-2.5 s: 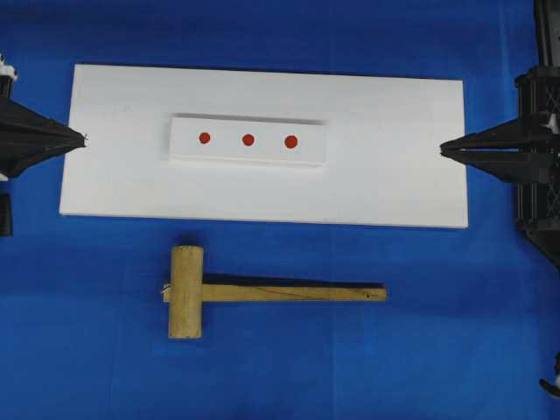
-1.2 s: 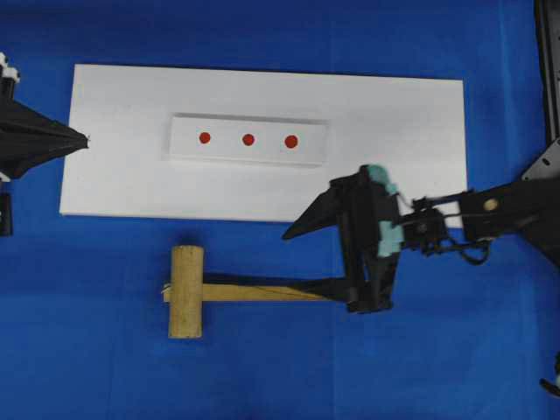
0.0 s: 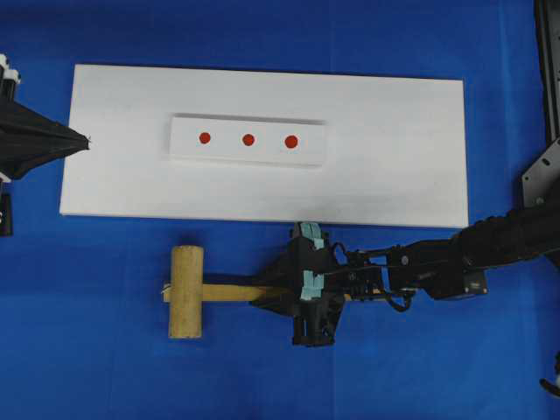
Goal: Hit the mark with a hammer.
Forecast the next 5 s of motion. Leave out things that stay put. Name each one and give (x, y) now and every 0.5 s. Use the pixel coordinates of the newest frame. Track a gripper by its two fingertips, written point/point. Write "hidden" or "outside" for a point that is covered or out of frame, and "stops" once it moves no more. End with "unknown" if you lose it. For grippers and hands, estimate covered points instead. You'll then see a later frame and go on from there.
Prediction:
wooden mallet: (275, 292) (277, 291) (282, 274) (277, 234) (281, 171) (277, 137) (269, 124) (266, 126) (262, 123) stops
left gripper: (89, 140)/(89, 148) (89, 140)/(89, 148) (89, 140)/(89, 148) (90, 141)/(90, 149) (91, 142)/(91, 150) (91, 142)/(91, 151) (90, 143)/(90, 151) (94, 134)/(92, 158) (104, 115)/(98, 171) (168, 110)/(168, 163) (177, 119)/(178, 160)
right gripper: (249, 280)/(249, 303) (252, 278)/(252, 301) (255, 263)/(256, 285) (252, 223)/(253, 245) (251, 162)/(251, 183) (246, 125)/(249, 148) (236, 113)/(243, 137) (231, 118)/(240, 141) (227, 113)/(236, 137) stops

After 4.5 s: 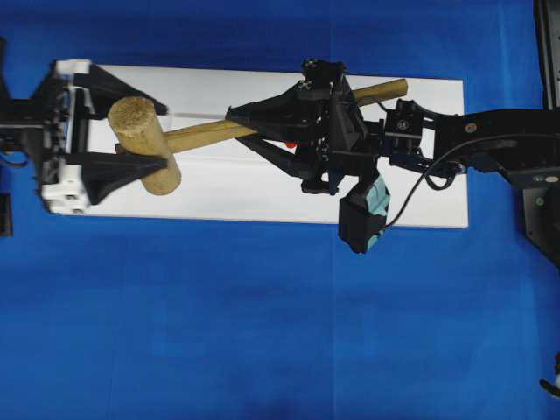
wooden mallet: (262, 123) (261, 122) (262, 125) (264, 131) (261, 146) (261, 148) (261, 148) (266, 150) (292, 153) (297, 123) (294, 116)
left gripper: (168, 109)/(168, 163) (177, 118)/(177, 160) (180, 125)/(180, 163) (179, 129)/(179, 169) (179, 140)/(176, 181) (179, 142)/(176, 183) (179, 142)/(176, 184) (170, 131)/(166, 189) (111, 122)/(107, 185) (94, 122)/(89, 184) (90, 123)/(85, 185)
right gripper: (226, 115)/(235, 138) (226, 112)/(235, 135) (233, 109)/(243, 143) (245, 108)/(254, 158) (254, 117)/(262, 169) (258, 135)/(261, 159) (259, 141)/(261, 157) (264, 144)/(266, 158) (289, 145)/(289, 161) (294, 115)/(291, 131) (295, 110)/(290, 126)

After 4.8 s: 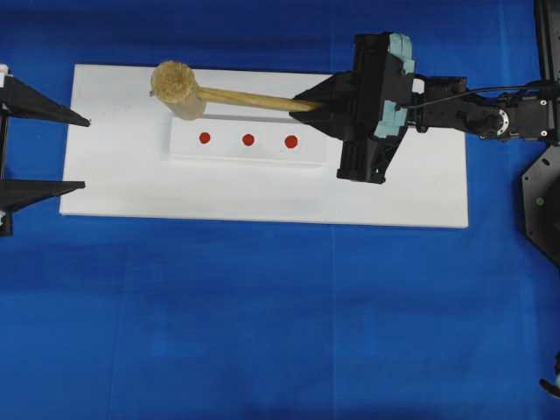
wooden mallet: (297, 105) (291, 130) (295, 125) (332, 116) (355, 115) (371, 115) (387, 115) (383, 148) (388, 129) (354, 140) (316, 153)
right gripper: (294, 97)/(289, 114) (296, 125)/(292, 141) (298, 120)/(294, 135) (332, 110)/(326, 126) (355, 109)/(348, 126) (373, 110)/(366, 127) (391, 111)/(383, 128) (389, 146)/(382, 161) (391, 123)/(384, 140) (354, 133)/(349, 150) (315, 145)/(311, 162)

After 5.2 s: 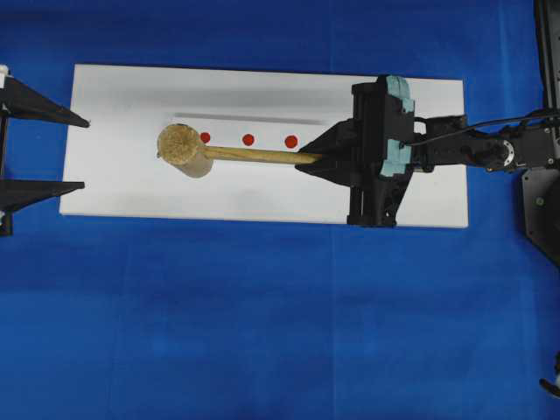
wooden mallet: (299, 158) (299, 158) (297, 160) (293, 162) (293, 161) (293, 165) (294, 171) (296, 169) (297, 167) (297, 167) (303, 167)
left gripper: (90, 124)/(85, 186) (137, 126)/(135, 185) (180, 124)/(179, 181) (210, 123)/(210, 179) (211, 133)/(210, 178) (211, 139)/(210, 178) (212, 145)/(211, 178) (219, 158)/(215, 177) (224, 169)/(218, 176) (224, 169)/(218, 176) (214, 170)/(209, 177)
right gripper: (297, 150)/(294, 167) (297, 150)/(294, 167) (295, 153)/(292, 169) (293, 155)/(290, 171) (293, 154)/(290, 171) (290, 148)/(288, 178) (286, 139)/(286, 190) (286, 139)/(286, 190) (286, 141)/(286, 189) (282, 154)/(284, 180) (288, 156)/(290, 178)

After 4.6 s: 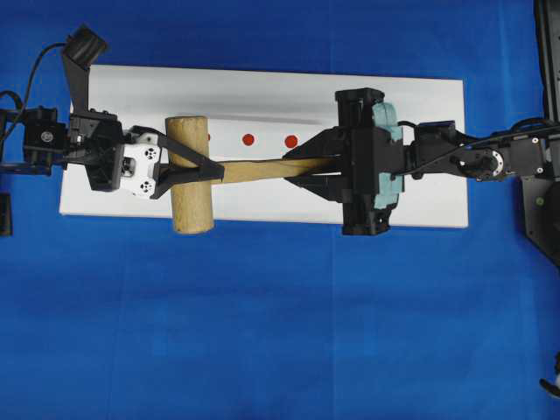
wooden mallet: (297, 167) (304, 167) (312, 167) (320, 166) (330, 165) (329, 211) (311, 272) (292, 292) (282, 297) (276, 297) (275, 297)
left gripper: (224, 169)/(218, 176) (212, 170)/(207, 177) (199, 171)/(195, 179) (187, 172)/(184, 180) (149, 160)/(161, 179) (150, 139)/(154, 184) (148, 121)/(150, 174) (144, 120)/(145, 173) stops
right gripper: (282, 157)/(283, 178) (290, 156)/(292, 178) (299, 156)/(300, 178) (307, 156)/(308, 178) (318, 155)/(317, 177) (310, 200)/(309, 221) (294, 262)/(295, 283) (276, 280)/(277, 300) (269, 287)/(271, 307) (273, 286)/(273, 307) (274, 286)/(274, 307)

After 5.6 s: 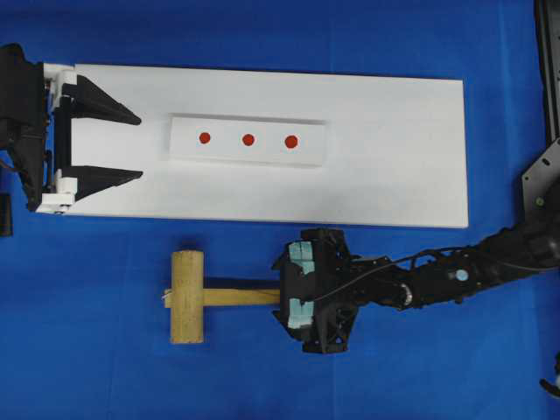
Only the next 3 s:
left gripper: (141, 121)/(143, 173) (140, 121)/(141, 174) (133, 120)/(134, 174) (123, 119)/(122, 175) (100, 116)/(98, 174) (64, 118)/(62, 178) (56, 127)/(53, 184)
right gripper: (271, 267)/(272, 313) (283, 245)/(284, 296) (308, 202)/(307, 253) (341, 144)/(338, 196) (395, 103)/(390, 158) (451, 106)/(444, 159) (459, 116)/(454, 166)

